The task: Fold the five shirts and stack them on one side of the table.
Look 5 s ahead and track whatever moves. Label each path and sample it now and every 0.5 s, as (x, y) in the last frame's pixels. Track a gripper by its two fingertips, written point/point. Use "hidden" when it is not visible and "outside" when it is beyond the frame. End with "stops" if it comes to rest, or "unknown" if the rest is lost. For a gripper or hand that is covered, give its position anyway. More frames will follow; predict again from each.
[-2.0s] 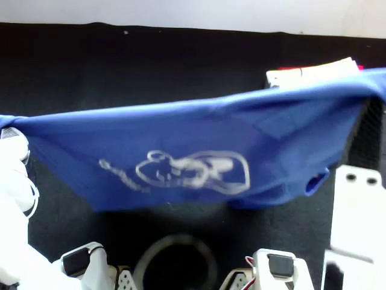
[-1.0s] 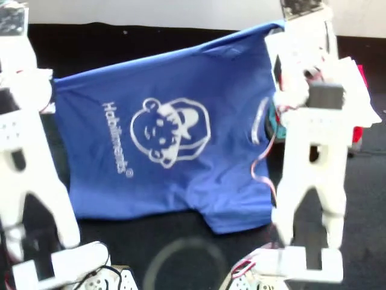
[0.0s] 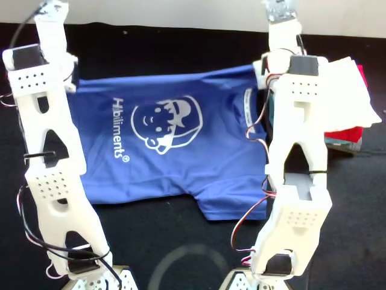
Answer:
blue T-shirt: (173, 139) (176, 149) (175, 154) (174, 159) (175, 162) stops
left gripper: (74, 90)/(70, 91) (79, 127)/(75, 128) (77, 150)/(74, 152) (75, 174)/(72, 175) (78, 185)/(74, 187) (80, 194)/(77, 195) (81, 197)/(78, 198) (81, 197)/(77, 198) (82, 192)/(74, 193) (82, 179)/(67, 182) (82, 166)/(63, 170)
right gripper: (263, 75)/(268, 75) (258, 119)/(263, 119) (257, 140)/(261, 140) (255, 161)/(260, 161) (254, 176)/(259, 176) (253, 186)/(258, 185) (249, 184)/(256, 183) (248, 186)/(259, 185) (250, 191)/(264, 189) (245, 188)/(262, 184) (232, 190)/(251, 183)

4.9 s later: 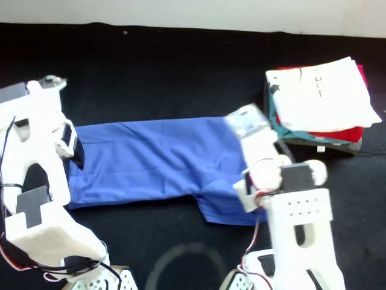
left gripper: (83, 169)/(63, 173) (81, 159)/(66, 162) (82, 159)/(74, 160) (79, 153)/(75, 154) stops
right gripper: (242, 185)/(261, 179) (210, 201)/(227, 192) (206, 204)/(222, 195) (207, 201)/(220, 194) (208, 204)/(217, 200) (209, 203)/(213, 200) (209, 196)/(213, 193) (202, 199)/(207, 196) (199, 193)/(204, 190) (211, 190)/(216, 187) (226, 189)/(233, 186)

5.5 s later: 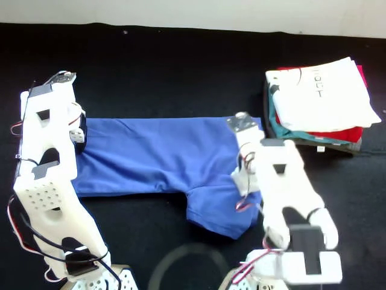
blue T-shirt: (176, 164) (176, 163) (176, 163) (176, 162) (175, 160) (175, 158) stops
right gripper: (243, 187)/(250, 185) (251, 177)/(260, 176) (253, 176)/(263, 174) (251, 177)/(259, 175) (254, 163)/(259, 162) (257, 154)/(263, 153) (259, 155)/(268, 153) (223, 206)/(238, 199) (224, 210)/(237, 203) (234, 204)/(241, 200) (241, 191)/(246, 189)

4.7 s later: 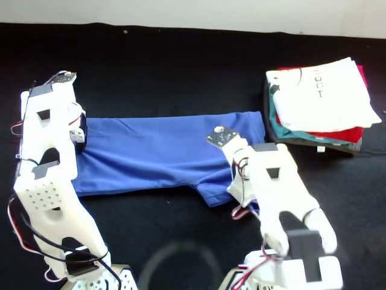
blue T-shirt: (174, 156) (172, 155) (169, 153) (167, 150) (164, 148) (164, 148) (164, 150) stops
right gripper: (240, 199)/(245, 197) (242, 186)/(247, 184) (233, 169)/(238, 167) (224, 151)/(229, 150) (215, 134)/(220, 132) (176, 151)/(181, 149) (169, 176)/(174, 173) (170, 163)/(175, 160) (209, 157)/(214, 155) (209, 160)/(214, 158) (202, 149)/(207, 147)

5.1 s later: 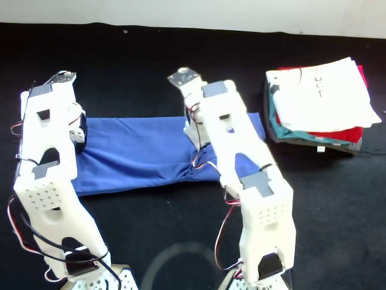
blue T-shirt: (164, 152) (164, 152) (164, 152) (164, 152) (164, 152) (164, 152) (164, 152) (138, 157) (126, 160) (145, 157) (155, 154)
left gripper: (79, 153)/(75, 154) (79, 153)/(75, 154) (79, 153)/(75, 154) (80, 153)/(75, 154) (79, 157)/(59, 161) (82, 161)/(55, 167) (78, 163)/(64, 167) (46, 162)/(39, 164) (51, 153)/(46, 155) (123, 150)/(119, 150) (170, 144)/(166, 143)
right gripper: (200, 147)/(205, 145) (214, 147)/(219, 146) (198, 160)/(203, 158) (200, 146)/(204, 144) (217, 134)/(222, 132) (224, 134)/(229, 133) (233, 154)/(238, 152) (252, 183)/(257, 183) (267, 205)/(272, 205) stops

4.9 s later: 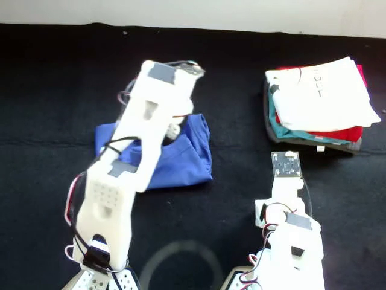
blue T-shirt: (154, 155) (160, 153) (160, 153) stops
left gripper: (164, 145)/(160, 144) (194, 141)/(189, 140) (206, 139)/(188, 131) (175, 122)/(163, 120) (157, 144)/(152, 142) (182, 121)/(178, 120) (183, 122)/(179, 120) (192, 162)/(188, 160) (207, 182)/(204, 179) (180, 158)/(176, 155) (132, 176)/(127, 174)

